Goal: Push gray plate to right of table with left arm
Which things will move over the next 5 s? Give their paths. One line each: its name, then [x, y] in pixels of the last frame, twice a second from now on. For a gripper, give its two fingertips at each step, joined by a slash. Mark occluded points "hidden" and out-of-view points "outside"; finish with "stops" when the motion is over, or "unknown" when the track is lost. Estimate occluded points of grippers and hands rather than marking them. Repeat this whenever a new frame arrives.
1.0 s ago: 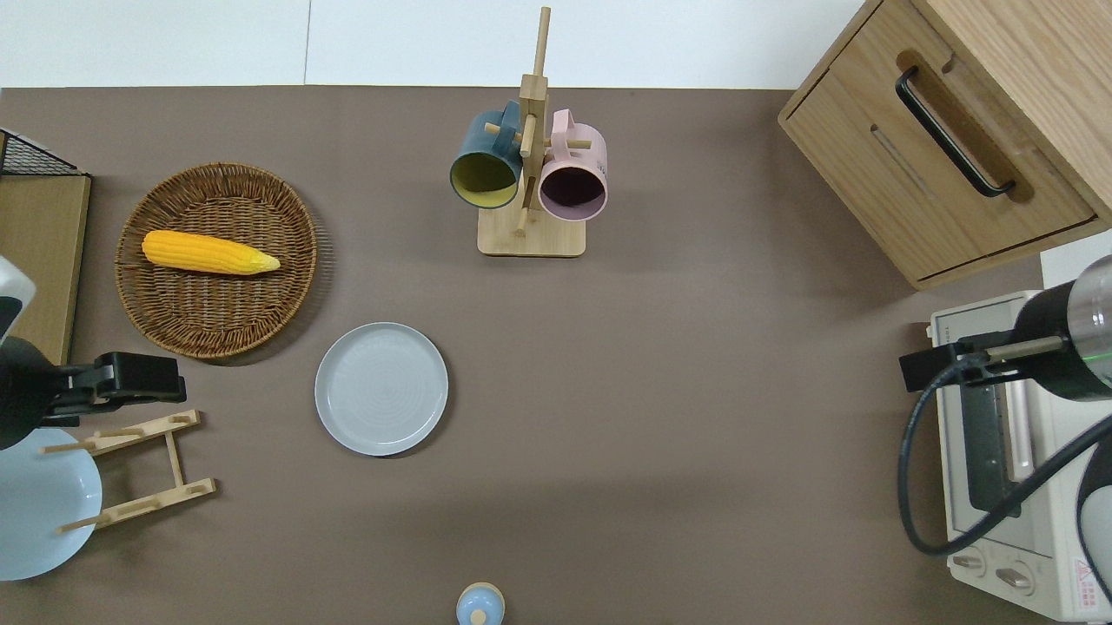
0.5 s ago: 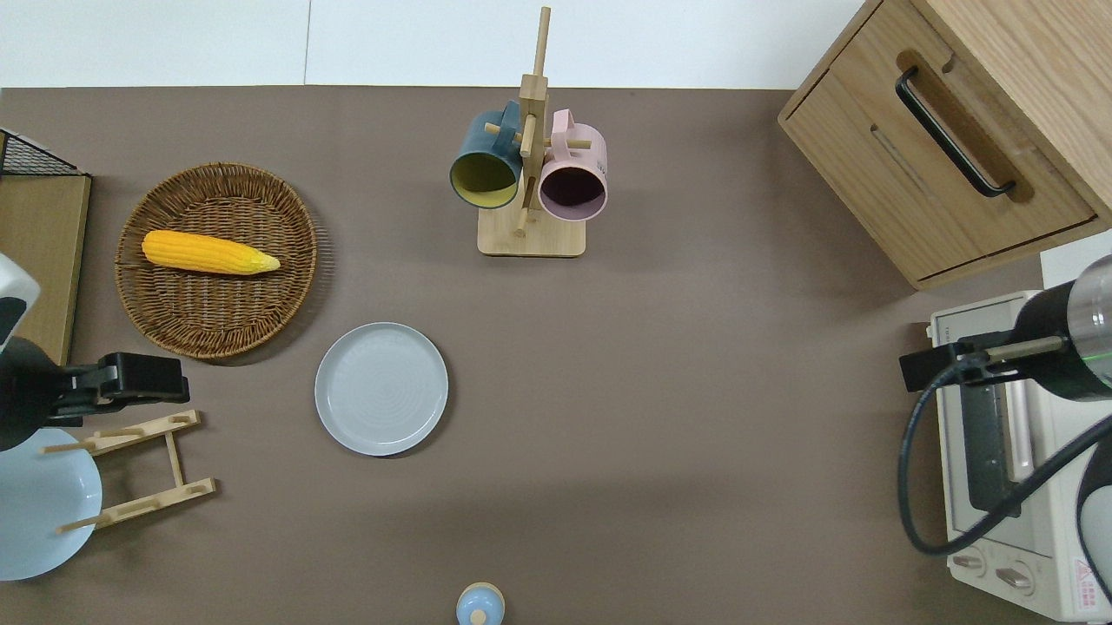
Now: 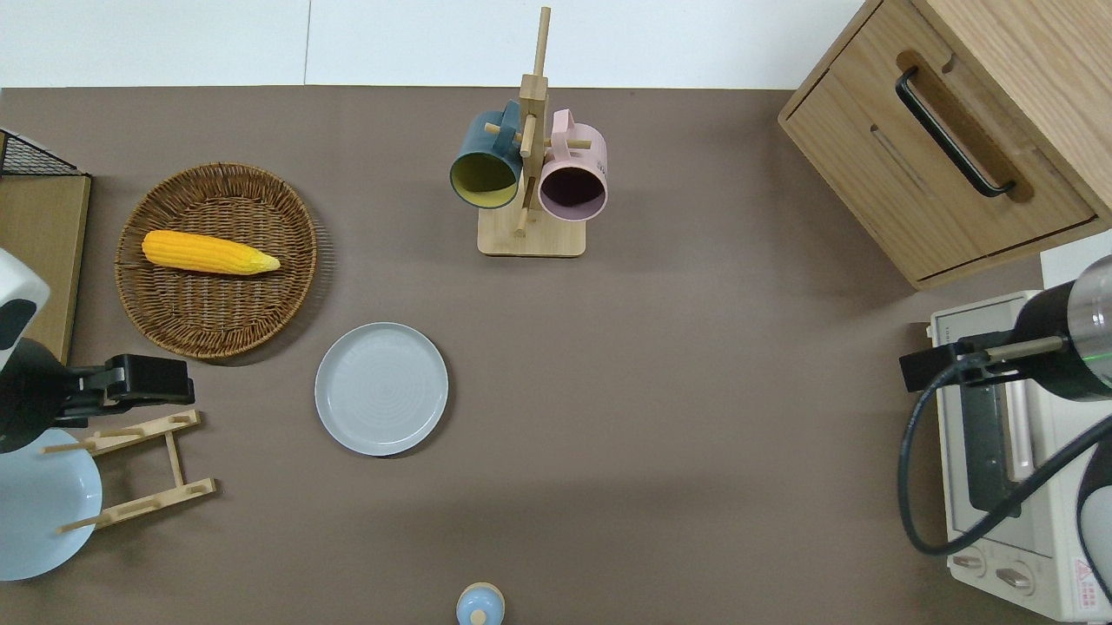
gray plate: [381, 389] [381, 389] [381, 389] [381, 389] [381, 389] [381, 389] [381, 389] [388, 401] [424, 406] [509, 411] [561, 417]
robot's left gripper: [189, 394]/[89, 417] [184, 391]/[85, 415] [231, 400]/[144, 421] [267, 403]/[194, 421] [293, 408]/[228, 425] [327, 411]/[268, 427] [349, 410]/[298, 423] [331, 417]/[328, 417] [367, 421]/[366, 422] [450, 431]/[448, 432] [528, 446]/[526, 447]

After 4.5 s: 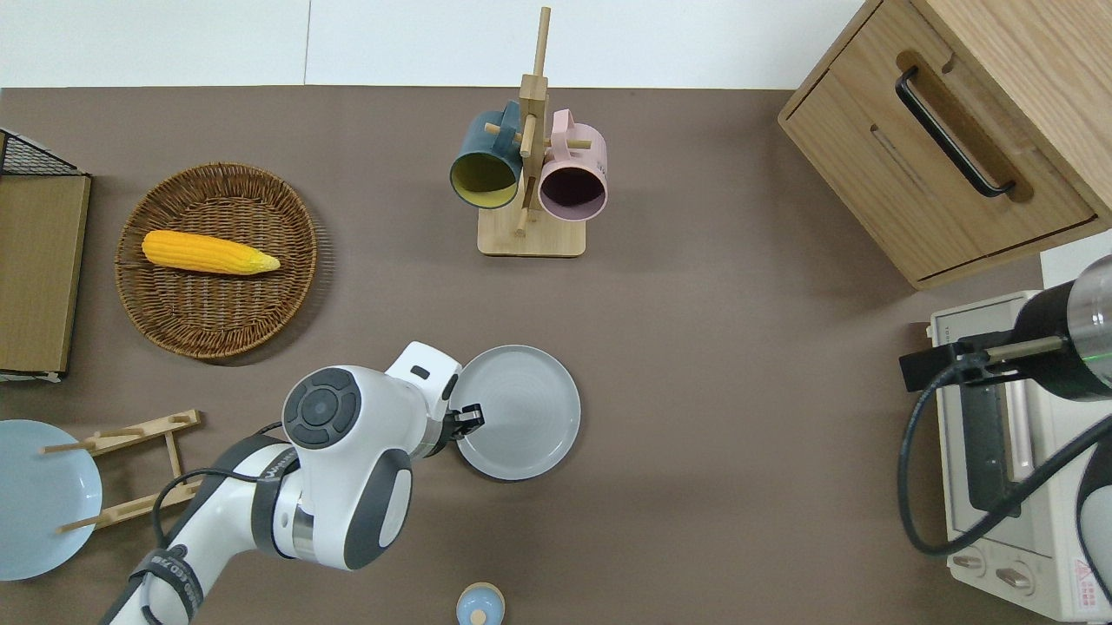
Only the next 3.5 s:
gray plate: [514, 411] [564, 417] [613, 423] [646, 427] stops
robot's left gripper: [455, 432]/[454, 433] [531, 447]/[530, 447] [576, 454]/[574, 455] [607, 452]/[583, 461] [584, 436]/[525, 449] [480, 400]/[413, 407] [385, 383]/[308, 385] [316, 386]/[225, 385]

